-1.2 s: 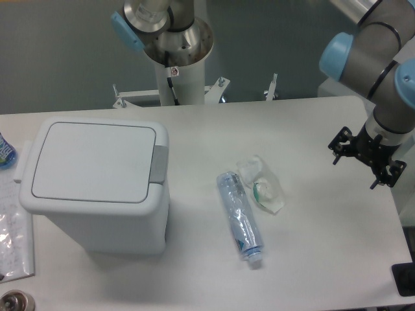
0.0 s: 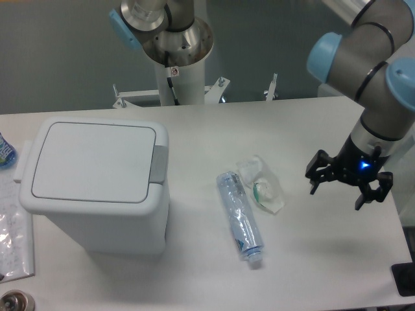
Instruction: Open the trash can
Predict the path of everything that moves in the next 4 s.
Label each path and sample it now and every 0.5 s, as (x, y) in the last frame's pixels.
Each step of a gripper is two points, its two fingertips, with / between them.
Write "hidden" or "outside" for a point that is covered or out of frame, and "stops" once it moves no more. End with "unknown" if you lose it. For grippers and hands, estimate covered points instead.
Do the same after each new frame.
white trash can lid: (94, 162) (94, 162) (94, 162) (94, 162) (91, 158) (80, 149) (56, 141) (31, 133) (31, 133)
gripper: (358, 205)/(317, 191) (324, 213)/(279, 202) (287, 211)/(239, 200) (225, 179)/(178, 164) (207, 190)/(162, 174) (206, 189)/(162, 174) (209, 191)/(163, 175) (266, 211)/(220, 196) (332, 207)/(291, 189)

